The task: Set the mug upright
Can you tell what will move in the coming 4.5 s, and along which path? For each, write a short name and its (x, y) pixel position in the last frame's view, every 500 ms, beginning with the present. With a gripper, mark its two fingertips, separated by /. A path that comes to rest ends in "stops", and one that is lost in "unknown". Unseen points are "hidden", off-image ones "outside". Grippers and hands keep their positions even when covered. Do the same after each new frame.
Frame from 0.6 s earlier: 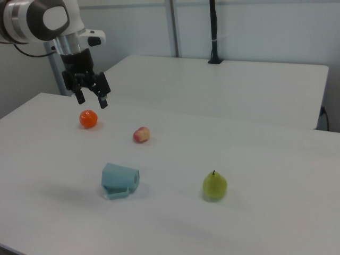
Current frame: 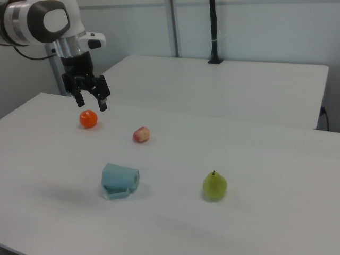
light blue mug: (120, 180) (120, 180) (120, 180) (120, 180) (122, 179) (111, 166) (100, 153) (97, 154) (96, 155) (94, 157)
robot gripper: (81, 106)/(104, 110) (89, 129)/(108, 128) (96, 152)/(112, 145) (104, 175)/(116, 163) (115, 171)/(121, 167) (109, 159)/(114, 157) (103, 147)/(107, 146) (98, 142)/(109, 141) (94, 136)/(112, 137) (89, 131)/(115, 132)

